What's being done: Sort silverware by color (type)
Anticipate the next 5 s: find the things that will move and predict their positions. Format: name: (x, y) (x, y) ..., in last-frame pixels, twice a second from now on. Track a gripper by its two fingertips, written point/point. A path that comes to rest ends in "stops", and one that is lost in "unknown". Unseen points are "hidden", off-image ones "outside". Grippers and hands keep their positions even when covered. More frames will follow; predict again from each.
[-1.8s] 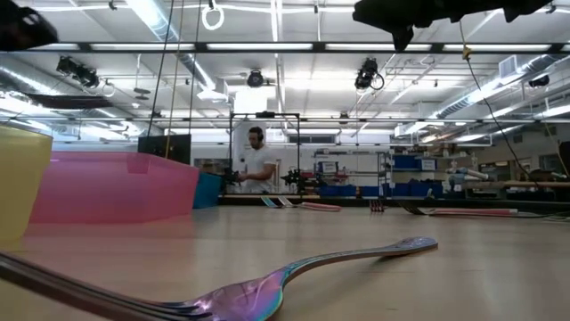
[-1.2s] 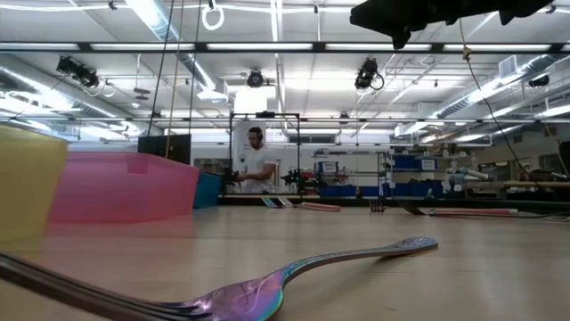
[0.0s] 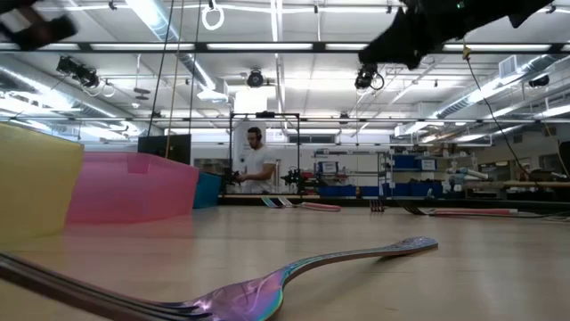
pink-handled fork: (497, 212) (497, 212) (497, 212) (497, 212) (497, 212) (497, 212) (471, 189) (421, 139) (367, 64) (354, 55) (350, 74)
robot's left gripper: outside (155, 50)/(141, 42) (211, 77)/(207, 74) (222, 78)/(220, 75) (222, 77)/(220, 75) (222, 77)/(221, 75) (222, 77)/(221, 75) (234, 71)/(233, 68) (273, 63)/(275, 57) (319, 46)/(327, 36) (330, 55)/(339, 44)
robot's right gripper: (360, 57)/(360, 61) (414, 132)/(418, 135) (464, 161)/(469, 162) (524, 201)/(529, 201) (529, 219)/(533, 219) (529, 223)/(532, 223) (517, 217)/(518, 217) (422, 135)/(422, 136) (367, 67)/(367, 68) (352, 61)/(352, 63) (348, 75)/(348, 76)

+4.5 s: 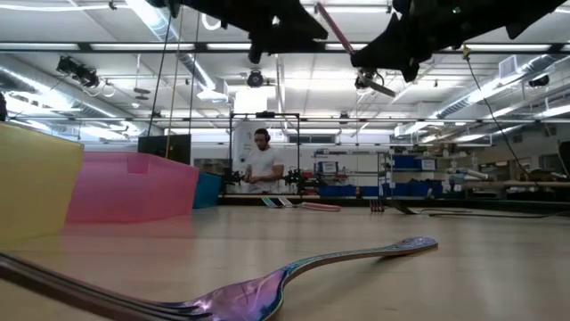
pink-handled fork: (354, 55) (350, 74) (349, 75) (349, 77) (339, 81) (282, 82) (233, 90) (190, 115) (163, 144) (159, 160) hidden
robot's left gripper: (319, 46)/(327, 36) (330, 55)/(339, 44) (333, 44)/(340, 33) (334, 48)/(340, 38) (337, 45)/(339, 43) (292, 56)/(293, 55) (246, 54)/(247, 53) (197, 106)/(198, 106) (176, 142)/(177, 143) (175, 151)/(176, 153) (177, 151)/(181, 154)
robot's right gripper: (352, 61)/(352, 63) (348, 75)/(348, 76) stops

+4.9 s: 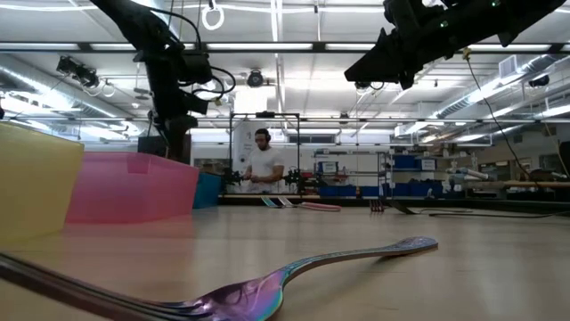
black metal fork: (506, 215) (506, 215) (506, 215) (506, 215) (506, 215) (506, 215) (506, 215) (505, 213) (505, 210) (474, 182) (411, 97)
robot's left gripper: (177, 152)/(180, 154) (181, 139)/(185, 142) (244, 111)/(248, 110) (270, 87)/(271, 82) (269, 61)/(265, 53) (264, 67)/(260, 59) (266, 69)/(263, 62) (266, 69)/(263, 62) (266, 69)/(263, 62) (268, 73)/(265, 66) (280, 75)/(281, 70)
robot's right gripper: (345, 75)/(346, 78) (345, 75)/(346, 78) (345, 76)/(347, 78) (385, 140)/(386, 142) (459, 190)/(461, 191) (480, 204)/(483, 205) (500, 209)/(502, 210) (501, 225)/(506, 226) (501, 225)/(502, 225) (462, 182)/(462, 182) (397, 90)/(397, 90)

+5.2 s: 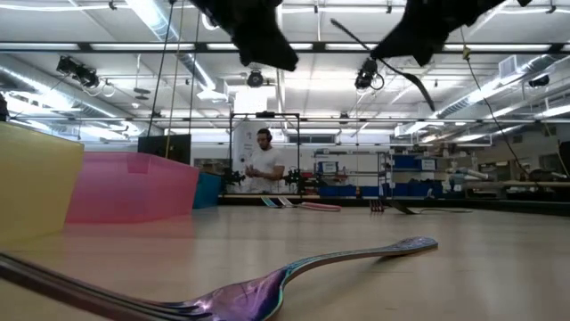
black metal fork: (386, 63) (379, 59) (379, 50) (379, 48) (376, 46) (377, 51) (356, 67) (238, 56) (120, 45) hidden hidden
robot's left gripper: (295, 68)/(298, 61) (326, 72)/(331, 65) (348, 44)/(353, 34) (355, 21)/(360, 9) (353, 21)/(358, 9) (355, 16)/(356, 15) (350, 27)/(350, 27) (291, 16)/(291, 16) outside (14, 9)/(13, 8) outside
robot's right gripper: (372, 55)/(372, 55) (367, 51)/(367, 51) (367, 41)/(368, 41) (367, 38)/(368, 38) (363, 35)/(363, 35) (362, 35)/(363, 35) (359, 31)/(360, 32) (360, 30)/(361, 31) (360, 30)/(361, 31) (358, 37)/(359, 37) (357, 42)/(357, 42)

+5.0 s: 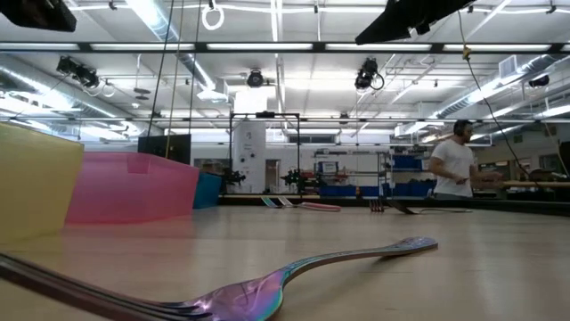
robot's left gripper: outside outside outside (124, 105)/(117, 98) (238, 85)/(238, 76) (294, 99)/(298, 95) (290, 101)/(293, 99) (297, 97)/(301, 95) (301, 151)/(303, 151) (297, 184)/(298, 184) (284, 192)/(284, 192)
robot's right gripper: (357, 42)/(357, 42) (355, 51)/(356, 51) (354, 54)/(356, 54) (356, 66)/(357, 66) (378, 101)/(379, 101) (392, 115)/(392, 115) (386, 114)/(387, 114) (382, 113)/(383, 113) (387, 123)/(388, 123) stops

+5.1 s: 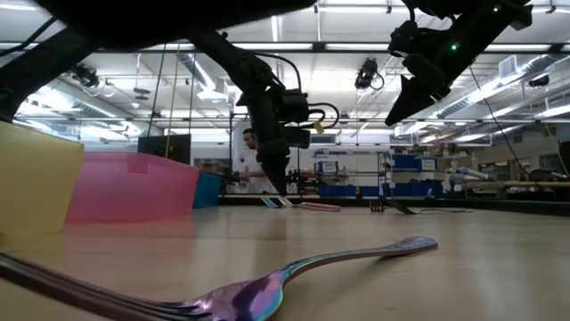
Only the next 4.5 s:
robot's left gripper: (284, 194)/(284, 194) (284, 196)/(283, 196) (287, 180)/(288, 180) (291, 140)/(293, 138) (262, 67)/(263, 63) outside outside (149, 18)/(146, 11) (165, 76)/(164, 72) (194, 77)/(192, 74)
robot's right gripper: (386, 124)/(387, 124) (385, 124)/(386, 124) (385, 124)/(386, 124) (386, 124)/(386, 125) (377, 124)/(377, 125) (370, 122)/(370, 123) (367, 118)/(367, 119) (343, 76)/(344, 76) (317, 46)/(320, 48) (282, 127)/(288, 126)

